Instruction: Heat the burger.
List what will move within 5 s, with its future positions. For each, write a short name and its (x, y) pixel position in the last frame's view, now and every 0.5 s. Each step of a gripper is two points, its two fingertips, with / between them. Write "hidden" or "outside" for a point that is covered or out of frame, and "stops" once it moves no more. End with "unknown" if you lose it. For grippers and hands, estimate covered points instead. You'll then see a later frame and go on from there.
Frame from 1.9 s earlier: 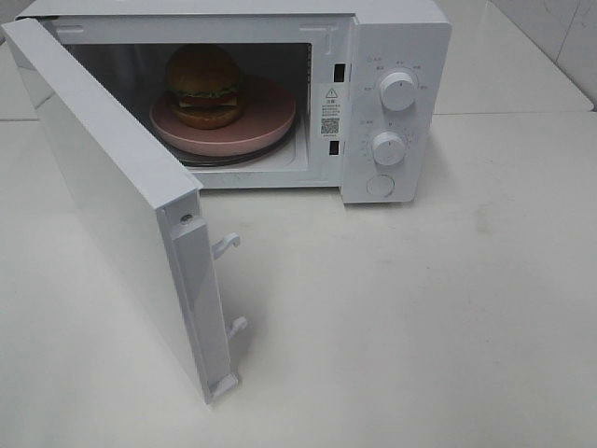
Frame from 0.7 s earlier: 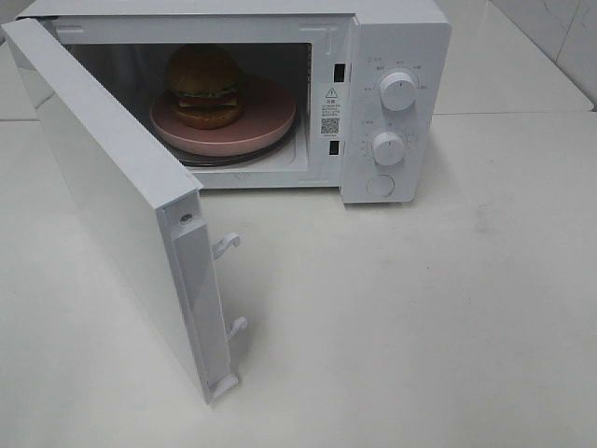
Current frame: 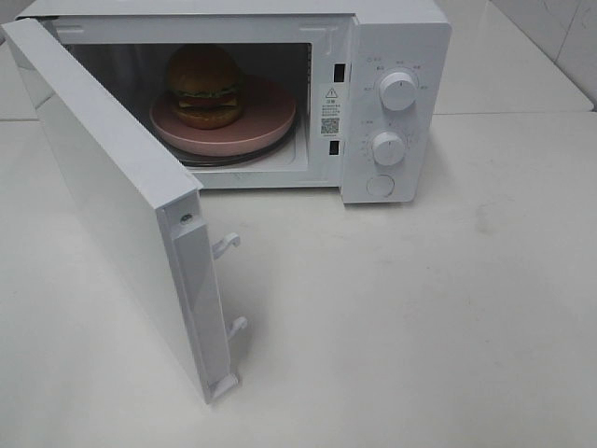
white microwave door: (123, 198) (123, 198) (123, 198) (123, 198) (123, 198) (123, 198) (123, 198) (123, 198) (160, 170) (187, 143) (191, 128)
left gripper: outside outside outside outside outside outside (43, 154)/(21, 133) (61, 150)/(35, 126) (99, 142)/(75, 116) (156, 135)/(134, 106) (222, 128)/(198, 97)

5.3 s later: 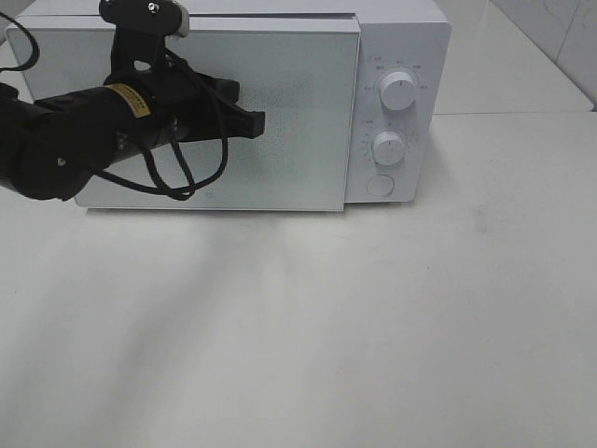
left gripper: (261, 123)/(237, 91) (289, 114)/(264, 89) (287, 138)/(263, 119) (241, 210)/(220, 198) (160, 233)/(143, 225) (80, 202)/(65, 194) outside outside outside outside outside

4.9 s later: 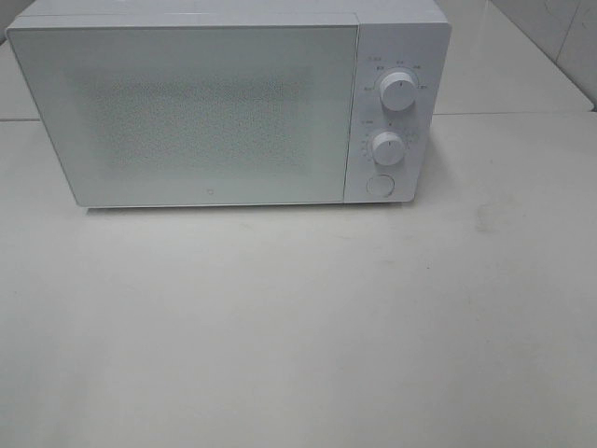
right gripper: outside outside outside outside outside outside outside (519, 99)/(556, 97) (492, 116)/(533, 115) (458, 140)/(504, 141) (421, 164)/(471, 169)

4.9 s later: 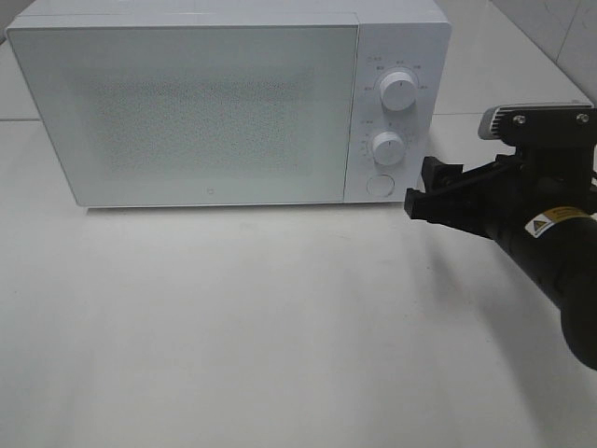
right gripper: (428, 165)/(478, 170) (394, 161)/(446, 164) (370, 153)/(424, 154) (362, 150)/(417, 151) (358, 149)/(414, 150) (357, 148)/(411, 148) (364, 147)/(408, 148) (371, 147)/(405, 147) (377, 137)/(400, 159) (384, 133)/(390, 164) (389, 132)/(385, 164)

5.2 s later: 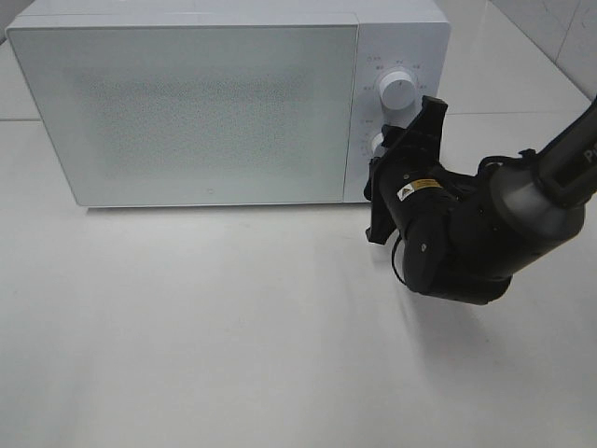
right gripper: (391, 132)/(382, 163) (390, 132)/(383, 163) (395, 130)/(385, 168) (390, 144)/(399, 203) (384, 179)/(402, 221) (376, 227)/(397, 228) (368, 276)/(392, 235) (460, 294)/(488, 262) (565, 312)/(593, 301) outside outside

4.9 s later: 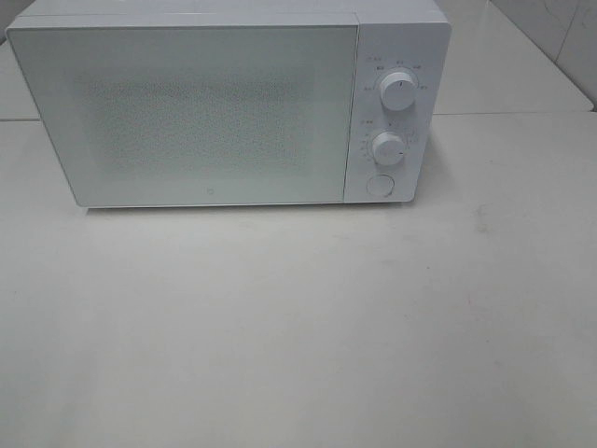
right gripper: outside outside outside outside outside (576, 122)/(595, 121) (560, 132)/(593, 132) (534, 149)/(578, 156) (480, 170)/(532, 178) (430, 174)/(484, 179) (395, 166)/(449, 169)

